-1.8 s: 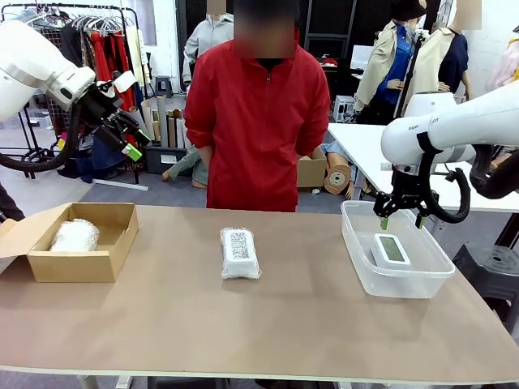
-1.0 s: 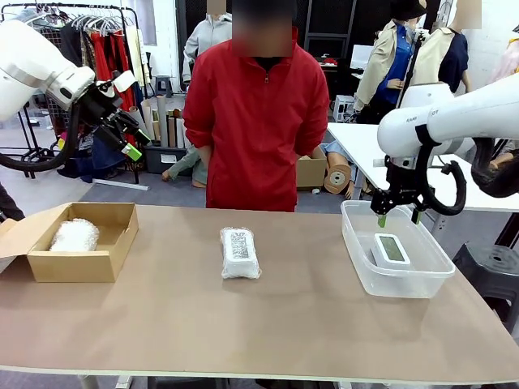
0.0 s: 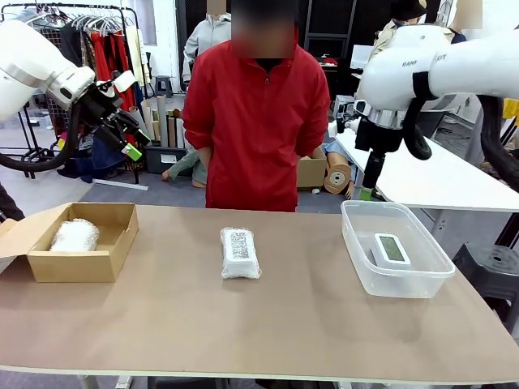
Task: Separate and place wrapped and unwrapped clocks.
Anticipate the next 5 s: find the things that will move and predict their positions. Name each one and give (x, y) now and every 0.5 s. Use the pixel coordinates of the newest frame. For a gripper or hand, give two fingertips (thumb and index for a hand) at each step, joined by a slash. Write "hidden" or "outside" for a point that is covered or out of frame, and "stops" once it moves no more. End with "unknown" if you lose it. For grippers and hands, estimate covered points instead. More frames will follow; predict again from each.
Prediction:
hand on the left: outside outside outside outside outside outside (213, 210)/(207, 216) (199, 199)/(193, 201) (215, 195)/(210, 203) (241, 194)/(235, 210) (251, 193)/(246, 211)
robot's right gripper: (369, 183)/(364, 198) (358, 171)/(363, 185) (363, 149)/(368, 161) (359, 137)/(366, 148) (360, 148)/(369, 158) stops

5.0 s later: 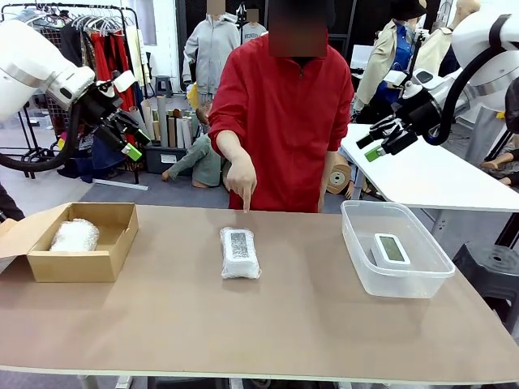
hand on the left: (251, 193)/(246, 211) (244, 192)/(238, 210) (241, 190)/(235, 207) (242, 188)/(237, 205) (244, 186)/(238, 203) (245, 184)/(240, 202) (246, 183)/(241, 200) (247, 182)/(242, 199) outside outside outside
robot's left gripper: (139, 158)/(149, 143) (139, 158)/(149, 143) (139, 158)/(149, 143) (143, 162)/(154, 149) (161, 180)/(165, 165) (183, 208)/(181, 188) (183, 208)/(182, 189) (186, 216)/(176, 195) (208, 246)/(183, 223) (237, 244)/(205, 231) (239, 251)/(208, 236)

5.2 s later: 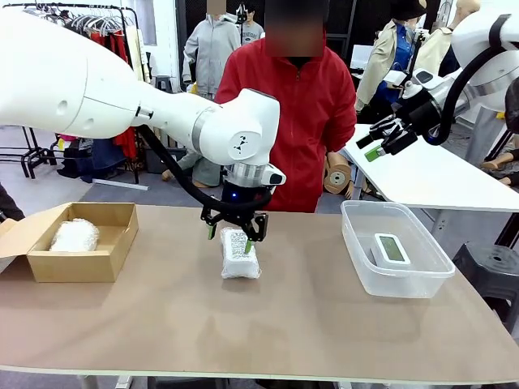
bubble-wrapped white clock: (240, 253) (240, 253) (240, 253) (240, 253) (240, 253) (240, 253) (241, 254) (243, 229) (247, 198) (247, 167) (247, 137)
robot's left gripper: (244, 251)/(212, 237) (267, 249)/(234, 245) (270, 243)/(237, 240) (258, 245)/(226, 241) (256, 246)/(224, 245) (256, 251)/(224, 250) (254, 256)/(227, 255) (256, 251)/(231, 249) (264, 203)/(238, 200) (265, 162)/(237, 157) (264, 142)/(237, 137)

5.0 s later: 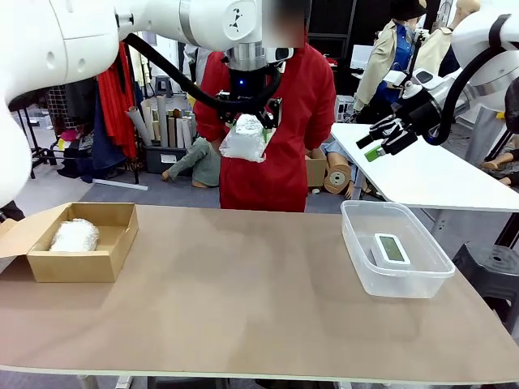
bubble-wrapped white clock: (247, 137) (247, 139) (247, 139) (244, 139) (223, 130) (175, 129) (139, 135) (133, 138) (130, 143) (96, 169) (84, 198)
robot's left gripper: (264, 142)/(237, 137) (264, 143)/(237, 138) (264, 143)/(237, 138) (263, 144)/(236, 138) (246, 136)/(218, 130) (192, 134)/(164, 123) (154, 140)/(124, 127) (152, 143)/(121, 130) (151, 147)/(120, 134) (120, 173)/(88, 159) (104, 203)/(72, 192)

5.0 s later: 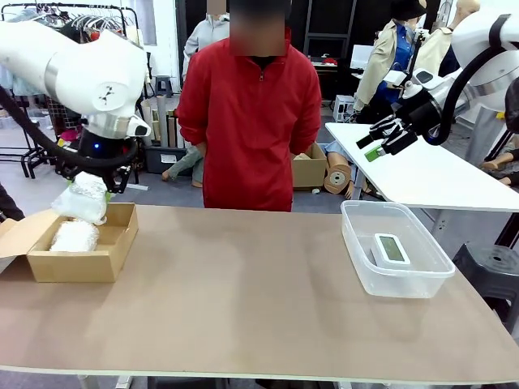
bubble-wrapped white clock: (84, 198) (91, 207) (91, 208) (94, 216) (90, 224) (95, 229) (100, 232) (101, 232) (101, 233) (105, 237) (106, 237)
robot's left gripper: (104, 203)/(72, 192) (110, 209)/(80, 201) (110, 209)/(80, 200) (112, 217)/(82, 210) (107, 227)/(77, 220) (110, 230)/(80, 224) (116, 232)/(87, 226) (117, 234)/(89, 228) (119, 234)/(86, 226) (119, 234)/(84, 226) (116, 228)/(80, 219)

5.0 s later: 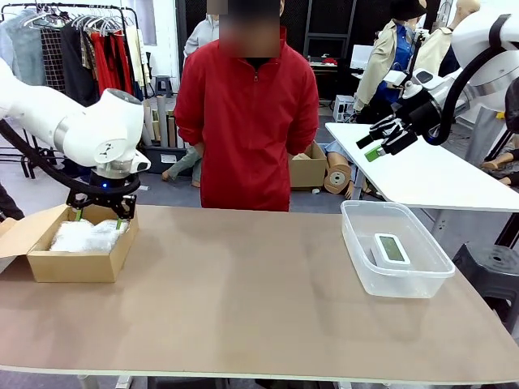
robot's left gripper: (116, 228)/(80, 219) (119, 218)/(82, 211) (119, 219)/(81, 211) (119, 219)/(81, 211) (120, 219)/(82, 211) (137, 218)/(103, 212) (151, 192)/(124, 195) (171, 143)/(157, 152) (173, 139)/(161, 147) (169, 149)/(163, 151) (153, 155)/(157, 143)

